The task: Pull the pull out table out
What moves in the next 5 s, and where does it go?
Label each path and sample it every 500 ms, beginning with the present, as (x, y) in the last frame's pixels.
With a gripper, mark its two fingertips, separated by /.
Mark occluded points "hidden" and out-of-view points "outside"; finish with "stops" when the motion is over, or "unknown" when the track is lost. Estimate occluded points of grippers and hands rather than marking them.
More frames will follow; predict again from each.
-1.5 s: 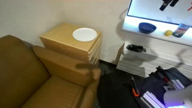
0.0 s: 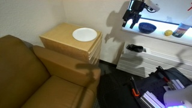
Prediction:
gripper: (131, 28)/(124, 27) (115, 41)/(107, 38) (112, 42)/(104, 39) (107, 48)/(99, 45) (105, 48)/(98, 44) (103, 49)/(96, 45) (103, 48)/(96, 44) (104, 48)/(97, 44) (102, 47)/(95, 43) (103, 49)/(96, 44) (102, 49)/(96, 44)

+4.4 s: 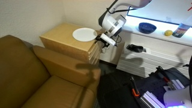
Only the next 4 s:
wooden pull-out table: (85, 42) (85, 42) (85, 42) (85, 42) (85, 42) (88, 43) (95, 45) (104, 48) (107, 49)
gripper: (103, 48)/(96, 43) (103, 49)/(96, 45) (102, 49)/(95, 44) (103, 49)/(96, 44) (101, 48)/(95, 43) (103, 49)/(97, 44) (115, 51)/(108, 47) (127, 54)/(118, 50) (130, 54)/(121, 51)

